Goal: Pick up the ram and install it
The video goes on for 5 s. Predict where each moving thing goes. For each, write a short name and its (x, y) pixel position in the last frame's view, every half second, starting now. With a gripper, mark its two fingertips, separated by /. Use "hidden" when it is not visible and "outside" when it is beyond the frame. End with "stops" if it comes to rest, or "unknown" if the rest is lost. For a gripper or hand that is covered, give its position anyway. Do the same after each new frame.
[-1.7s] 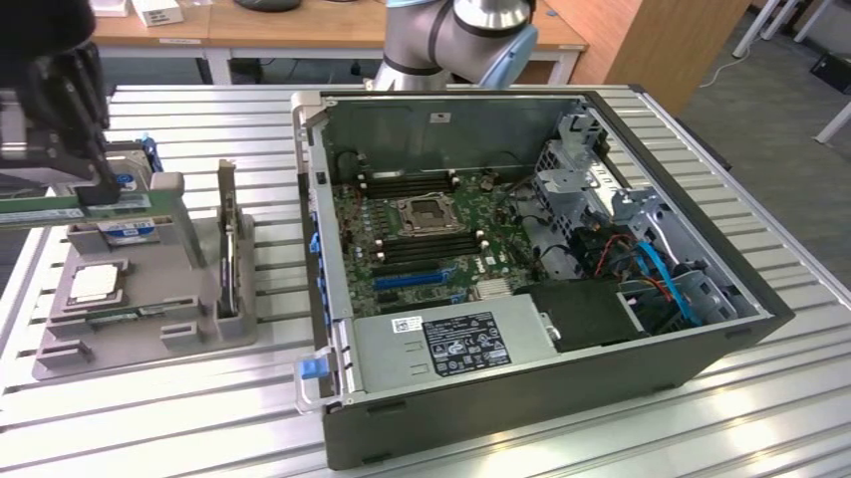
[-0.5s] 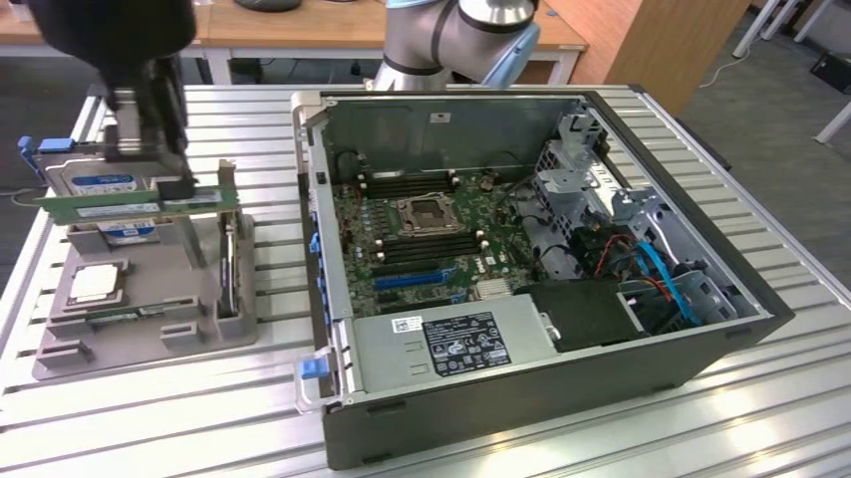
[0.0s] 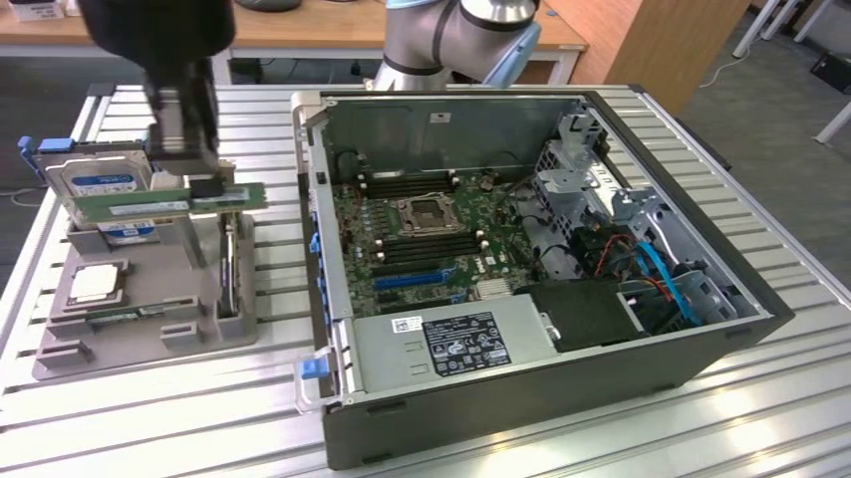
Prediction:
green RAM stick: (172, 202) (203, 200) (233, 198) (262, 197) (294, 193) (318, 191) (344, 190) (369, 188) (392, 186) (411, 185) (424, 184)
black robot gripper: (206, 195)/(207, 189) (237, 193)/(237, 187) (267, 191)/(267, 184) (296, 189)/(296, 182) (329, 186)/(328, 180) (352, 185)/(351, 178) (377, 183)/(376, 176) (402, 182)/(400, 175) (425, 181)/(424, 174) (445, 179)/(444, 172) (459, 178)/(458, 171)

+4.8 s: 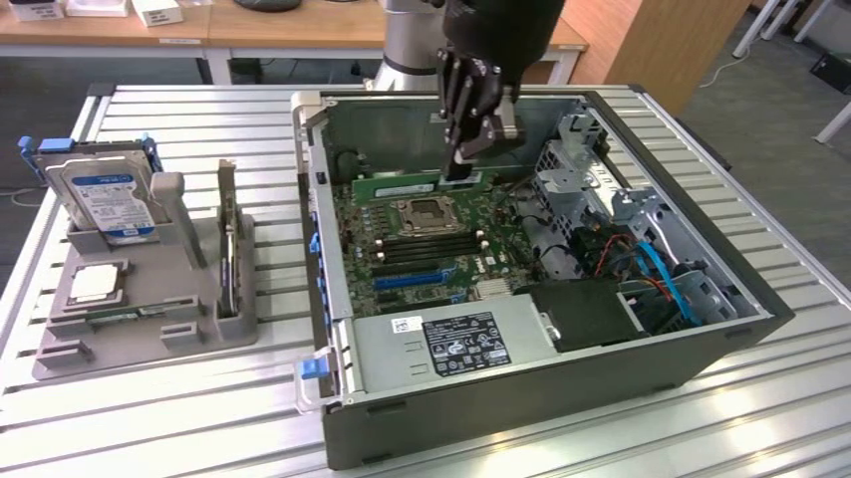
green RAM stick: (423, 185) (426, 184) (430, 183) (432, 183) (434, 183) (437, 182) (444, 181) (450, 180) (456, 179) (454, 173) (450, 165)
black robot gripper: (457, 178)/(456, 171) (462, 178)/(460, 171) (466, 178)/(465, 171) (468, 178)/(467, 171) (470, 178)/(469, 171) (473, 177)/(472, 170) (479, 176)/(477, 169) (485, 175)/(483, 168) (490, 173)/(488, 166) (487, 166)/(485, 160) (482, 158)/(481, 152)

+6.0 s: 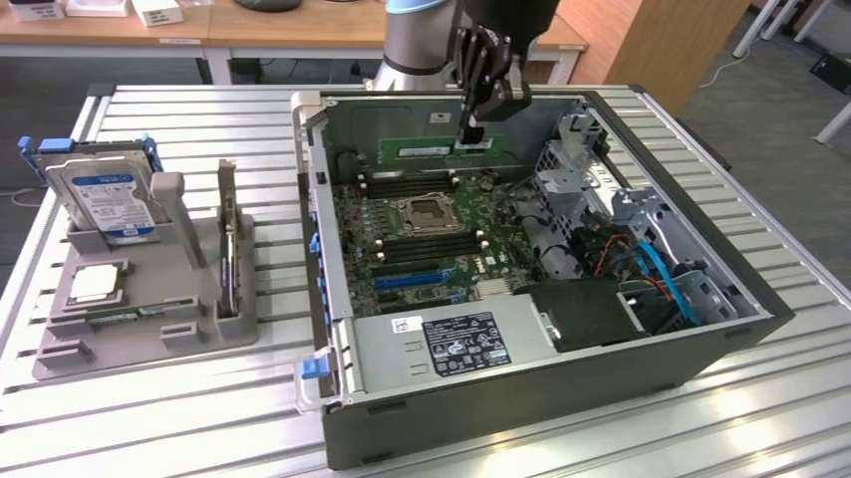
green RAM stick: (443, 149) (447, 147) (452, 145) (456, 144) (459, 143) (459, 145) (459, 150) (457, 157) (456, 163) stops
black robot gripper: (472, 142)/(471, 137) (477, 140)/(475, 135) (481, 139)/(480, 133) (486, 137)/(484, 132) (489, 137)/(488, 131) (489, 139)/(487, 133) (487, 144)/(486, 138) (485, 150)/(484, 145) (483, 156)/(482, 151) stops

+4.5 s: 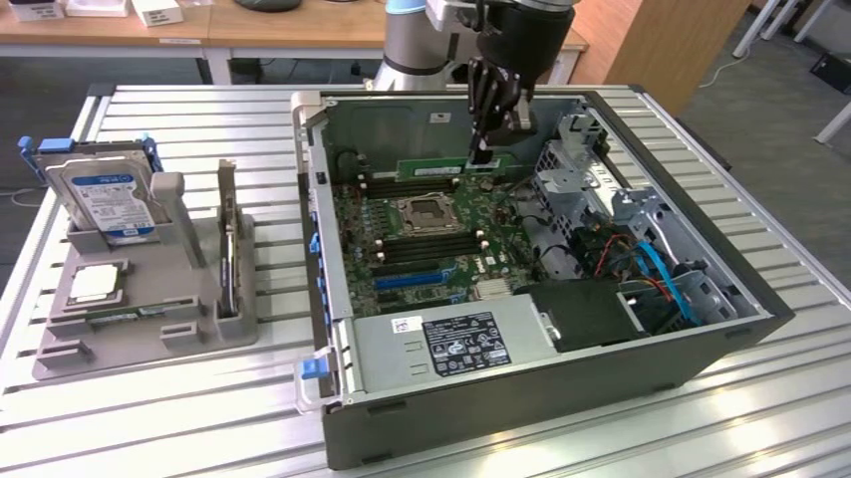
green RAM stick: (455, 169) (455, 169) (455, 169) (455, 170) (453, 175) (452, 180) (451, 186) (450, 192) (449, 197) (448, 200) (447, 205)
black robot gripper: (481, 162)/(480, 157) (481, 163)/(480, 158) (481, 163)/(480, 158) (481, 163)/(480, 158) (479, 169)/(478, 164) (478, 175)/(476, 169) (476, 181)/(475, 175) (474, 186)/(473, 181) (473, 191)/(472, 186) (472, 195)/(471, 190) (470, 199)/(469, 194)

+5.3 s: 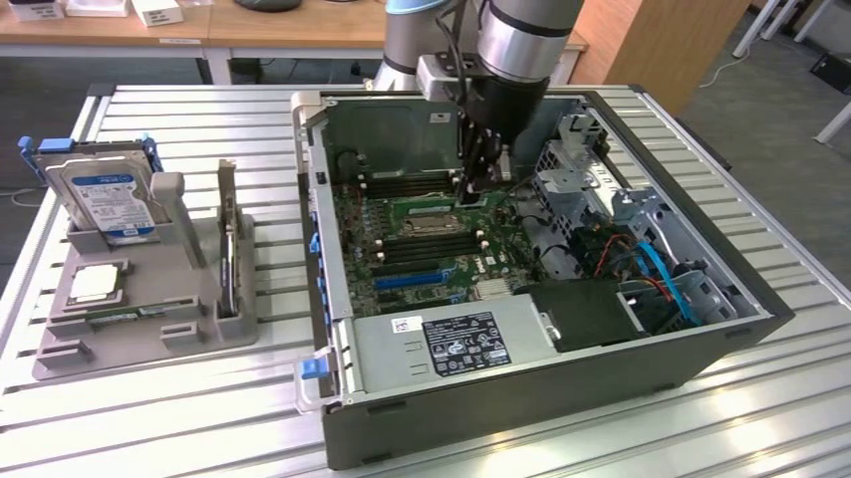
green RAM stick: (447, 207) (443, 217) (443, 221) (443, 223) (443, 225) (442, 228) (442, 230) stops
black robot gripper: (469, 202)/(468, 197) (466, 213)/(465, 208) (466, 217)/(465, 211) (466, 219)/(465, 213) (466, 221)/(464, 216) (465, 223)/(464, 218) (464, 226)/(463, 220) stops

